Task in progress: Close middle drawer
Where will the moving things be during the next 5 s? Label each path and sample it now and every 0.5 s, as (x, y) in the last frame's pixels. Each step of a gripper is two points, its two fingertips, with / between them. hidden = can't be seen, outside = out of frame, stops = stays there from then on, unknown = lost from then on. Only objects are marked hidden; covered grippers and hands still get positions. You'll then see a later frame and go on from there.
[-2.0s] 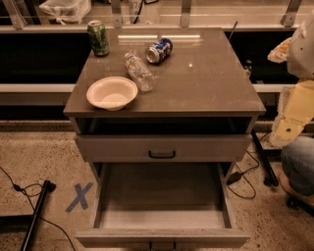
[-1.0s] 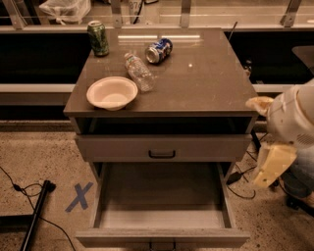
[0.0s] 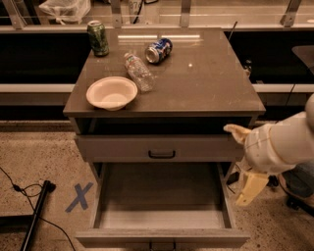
gray drawer with black handle: (162, 207) (162, 207) (162, 207) (162, 207) (162, 207) (162, 207) (162, 207) (162, 207) (162, 204) (162, 195) (162, 191)
robot gripper: (225, 128)/(239, 203) (219, 153)/(231, 224) (214, 165)/(224, 233) (209, 172)/(218, 238) (202, 183)/(212, 246) (203, 190)/(211, 249) (205, 196)/(210, 249) (204, 199)/(207, 245) (201, 205)/(205, 239) (200, 200)/(201, 227) (196, 185)/(197, 220)

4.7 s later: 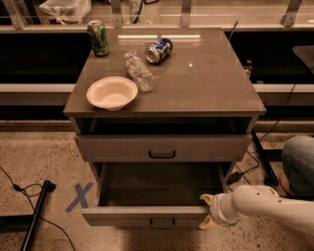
gray drawer with black handle: (162, 193) (162, 191) (162, 188) (162, 187) (162, 187) (162, 187) (162, 187) (162, 187) (162, 187) (162, 182) (162, 177)
robot gripper: (201, 197)/(200, 227) (194, 179)/(196, 216) (192, 172)/(195, 214) (194, 174)/(197, 221) (197, 194)/(201, 231) (198, 211)/(199, 224) (193, 221)/(194, 225) (187, 226)/(187, 230) (184, 229)/(184, 233) (182, 221)/(183, 225) (181, 212)/(181, 217)

